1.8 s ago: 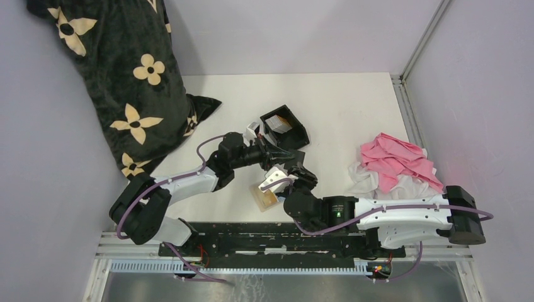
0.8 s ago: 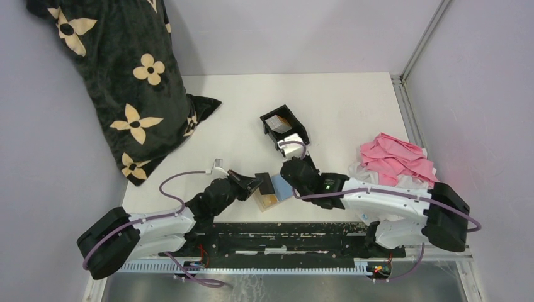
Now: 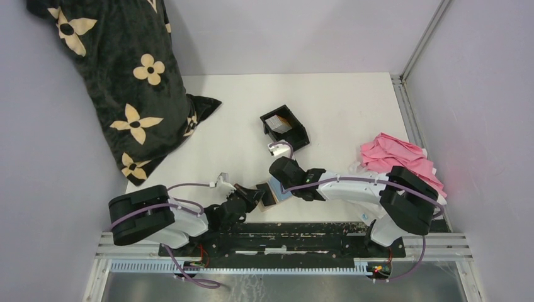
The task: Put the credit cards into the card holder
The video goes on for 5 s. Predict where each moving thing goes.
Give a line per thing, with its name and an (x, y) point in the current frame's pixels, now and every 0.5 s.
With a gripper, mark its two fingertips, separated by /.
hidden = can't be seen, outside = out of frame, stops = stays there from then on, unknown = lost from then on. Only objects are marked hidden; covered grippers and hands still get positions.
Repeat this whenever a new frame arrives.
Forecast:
black credit card: (266, 194) (266, 190) (266, 185) (266, 177) (272, 164) (267, 181) (270, 186) (273, 184) stops
robot's left gripper: (263, 190)/(263, 190) (264, 187)/(264, 187) (264, 180)/(264, 180) (264, 173)/(264, 173) (270, 159)/(270, 159) (264, 176)/(264, 176) (269, 181)/(269, 181) (274, 179)/(274, 179) stops
robot's right gripper: (287, 173)/(287, 173) (292, 173)/(292, 173) (295, 176)/(295, 176) (295, 177)/(295, 177) (298, 178)/(298, 178) stops

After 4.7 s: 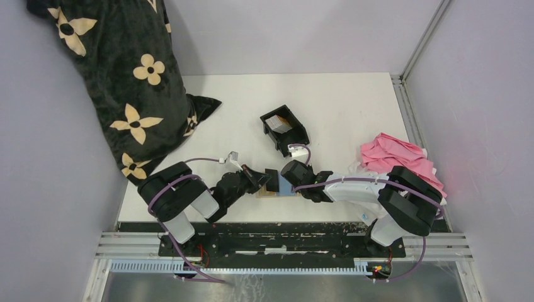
robot's left gripper: (271, 175)/(271, 175) (272, 177)/(272, 177) (273, 177)/(273, 177) (273, 178)/(273, 178) (274, 179)/(274, 179) (276, 180)/(276, 180) (280, 180)/(280, 180) (279, 184)/(281, 183) (273, 185)/(277, 183) (268, 185)/(273, 183) (268, 185)/(268, 185)

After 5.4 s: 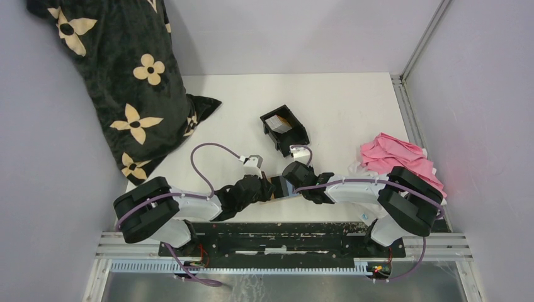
robot's left gripper: (275, 186)/(275, 186) (270, 187)/(270, 187) (271, 187)/(271, 187) (275, 187)/(275, 187) (279, 186)/(279, 186) (281, 183)/(281, 183) (275, 185)/(275, 185) (276, 186)/(276, 186) (279, 184)/(279, 184) (276, 181)/(276, 181) (268, 171)/(270, 171)

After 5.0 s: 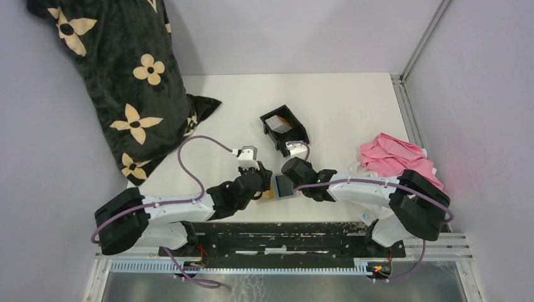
robot's left gripper: (268, 171)/(271, 171) (248, 170)/(254, 169) (243, 169)/(261, 167) (244, 156)/(259, 151) (252, 146)/(262, 141) (257, 142)/(265, 137) (261, 141)/(268, 136) stops
robot's right gripper: (296, 177)/(302, 175) (285, 167)/(298, 162) (275, 152)/(293, 143) (278, 133)/(295, 126) (272, 120)/(288, 115) (273, 119)/(287, 116) (271, 119)/(283, 117) (272, 119)/(281, 118) (274, 119)/(281, 118) (276, 120)/(280, 119) (280, 120)/(281, 120)

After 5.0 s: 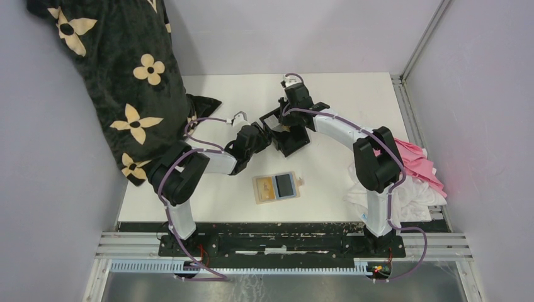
gold credit card: (284, 126) (285, 126) (292, 132) (295, 141) (290, 153) hidden (282, 165) (283, 162) (281, 160) (276, 156) (276, 155)
robot's left gripper: (264, 139)/(271, 135) (262, 139)/(270, 134) (260, 136)/(267, 132) (263, 139)/(271, 135) (271, 150)/(278, 144) (278, 156)/(285, 148) (281, 165)/(285, 158) (284, 161)/(284, 161) (280, 160)/(280, 160) (274, 154)/(274, 154) (275, 152)/(275, 152)
robot's right gripper: (280, 121)/(281, 121) (287, 119)/(287, 119) (299, 128)/(299, 128) (299, 139)/(299, 139) (297, 157)/(297, 157) (286, 165)/(286, 165) (281, 166)/(281, 166) (280, 167)/(280, 167) (280, 174)/(288, 167) (287, 175)/(301, 169) (293, 154)/(303, 153)

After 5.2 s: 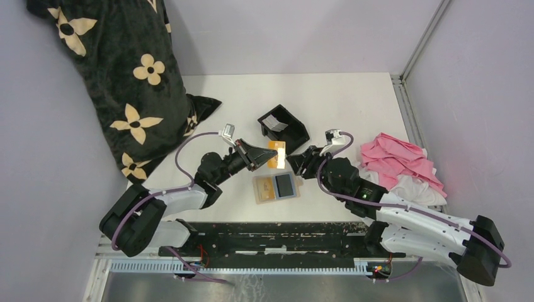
gold credit card: (276, 154) (279, 155) (279, 154) (279, 153) (281, 156) (287, 164) (295, 172) stops
robot's left gripper: (277, 152)/(277, 152) (279, 153)/(279, 153) (280, 152)/(280, 152) (280, 150)/(280, 150) (276, 152)/(276, 150) (253, 163)/(256, 161) (252, 178)/(255, 176) (254, 183)/(256, 181) stops
robot's right gripper: (288, 156)/(296, 155) (282, 160)/(288, 159) (280, 160)/(282, 160) (280, 159)/(280, 159) (279, 161)/(279, 161) (290, 167)/(290, 167) (298, 174)/(298, 174) stops

